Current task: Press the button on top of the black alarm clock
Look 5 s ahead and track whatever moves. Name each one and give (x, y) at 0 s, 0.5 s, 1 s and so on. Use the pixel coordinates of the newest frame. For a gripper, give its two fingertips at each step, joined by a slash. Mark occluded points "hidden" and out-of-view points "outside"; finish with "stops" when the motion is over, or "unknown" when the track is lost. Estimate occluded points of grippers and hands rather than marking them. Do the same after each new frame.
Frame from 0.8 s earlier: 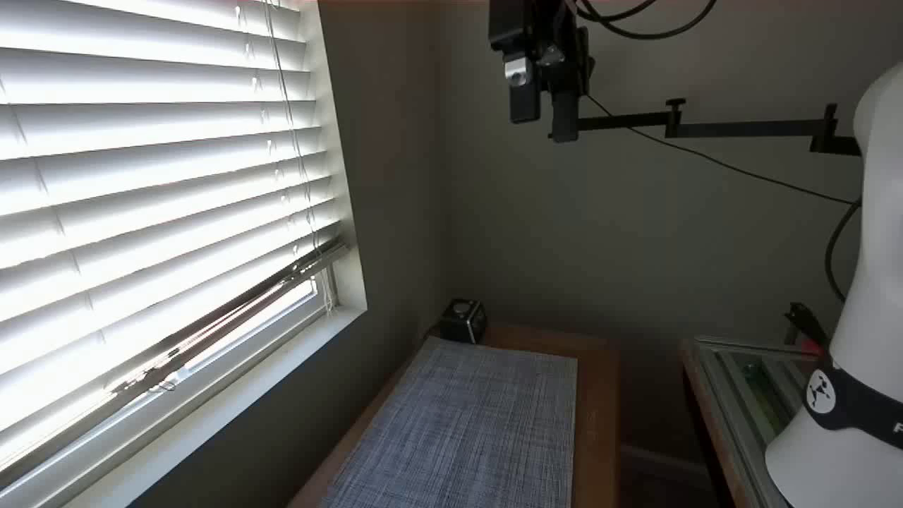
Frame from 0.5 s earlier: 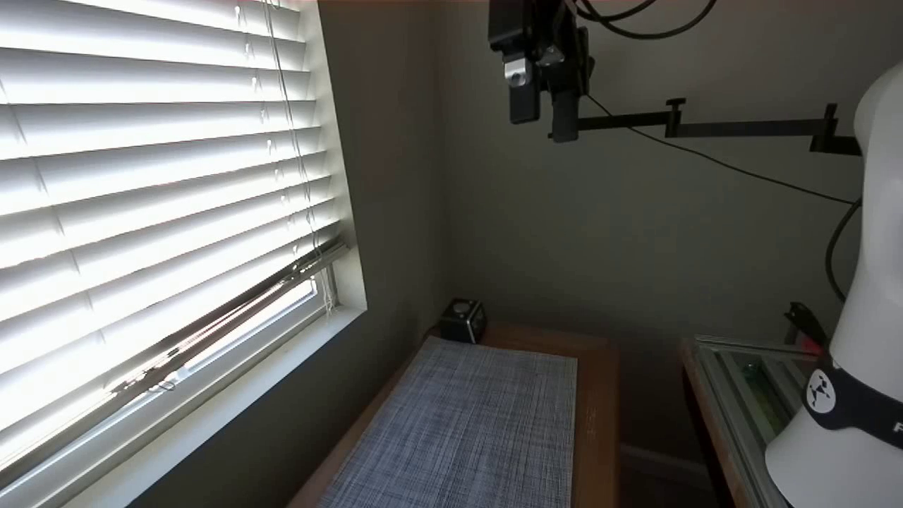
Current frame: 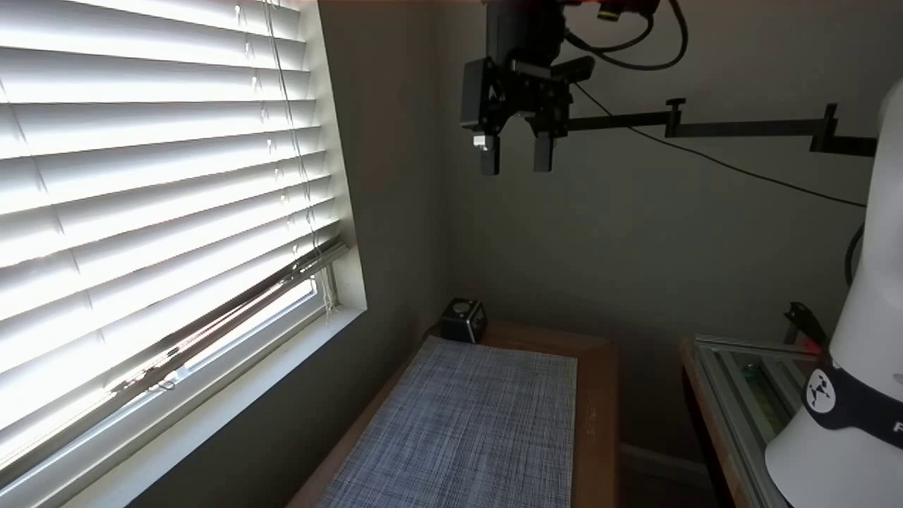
gripper: (541, 171)/(493, 175) (509, 207)/(462, 216) (495, 235)/(452, 245) (493, 242)/(452, 254) (496, 245)/(455, 257) (502, 267)/(465, 282) (484, 277)/(463, 287) (461, 291)/(459, 292) (461, 300)/(461, 300) stops

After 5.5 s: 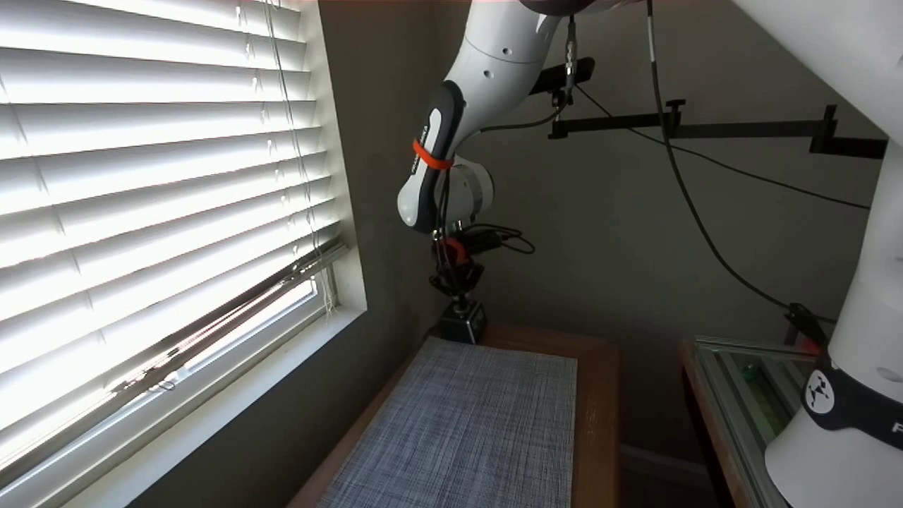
gripper: (464, 306)/(464, 306) (464, 306)/(464, 306) (464, 307)/(464, 307) (464, 307)/(464, 307) (464, 307)/(464, 307) (464, 306)/(463, 306) (462, 304)/(462, 304) (464, 294)/(456, 297) (472, 278)/(447, 288) (474, 251)/(445, 267) (474, 230)/(447, 248)

